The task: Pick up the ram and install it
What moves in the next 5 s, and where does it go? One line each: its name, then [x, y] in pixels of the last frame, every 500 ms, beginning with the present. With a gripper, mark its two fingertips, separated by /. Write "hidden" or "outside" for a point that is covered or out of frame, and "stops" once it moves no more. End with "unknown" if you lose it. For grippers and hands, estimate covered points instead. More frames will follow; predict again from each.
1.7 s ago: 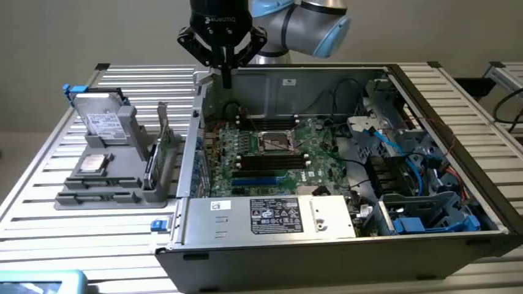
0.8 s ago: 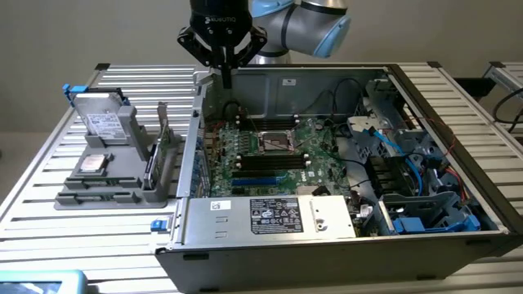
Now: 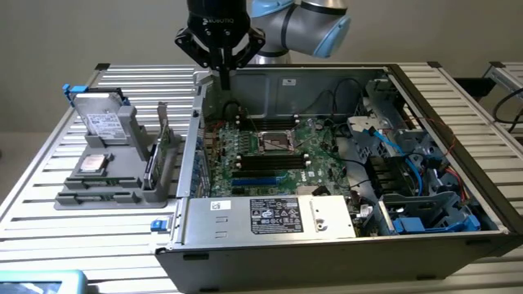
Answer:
gripper: [226, 87]/[225, 87] [218, 90]/[217, 90] [209, 96]/[209, 96] [195, 99]/[195, 99] [181, 102]/[181, 102] [168, 104]/[167, 104] [155, 107]/[155, 107] [142, 110]/[141, 110] [129, 113]/[129, 113] [117, 116]/[117, 116] [107, 119]/[107, 119]

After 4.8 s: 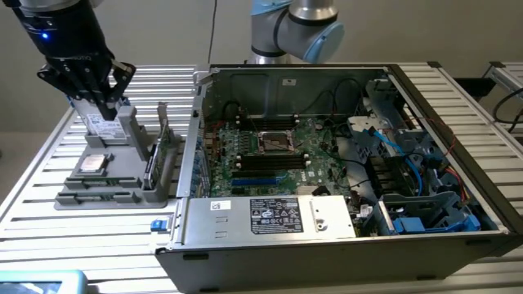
gripper: [111, 117]/[110, 117] [101, 120]/[101, 120] [90, 122]/[90, 122] [78, 123]/[78, 123] [72, 124]/[72, 124] stops

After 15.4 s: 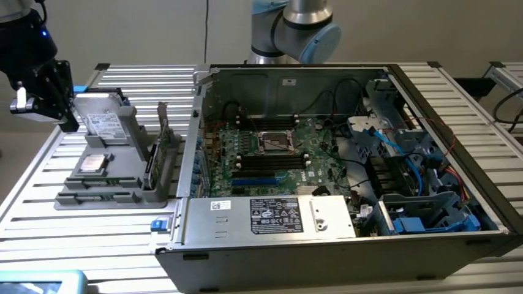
gripper: [72, 130]/[71, 130] [73, 127]/[70, 134] [76, 128]/[71, 139] [78, 132]/[73, 143] [80, 138]/[75, 149] [81, 144]/[76, 156] [85, 149]/[80, 160] [88, 153]/[84, 164] [90, 157]/[85, 169] [93, 162]/[88, 174] [95, 166]/[91, 178]

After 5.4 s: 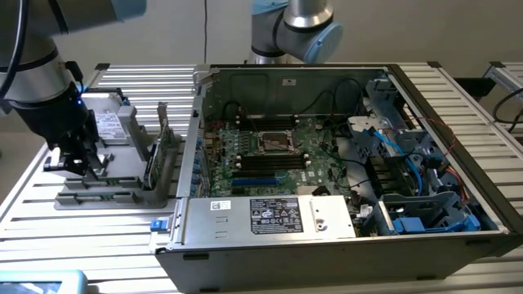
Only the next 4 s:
gripper: [96, 169]/[91, 181] [97, 173]/[92, 185] [98, 177]/[94, 189] [100, 180]/[96, 192] [102, 183]/[98, 195] [104, 186]/[99, 198] stops

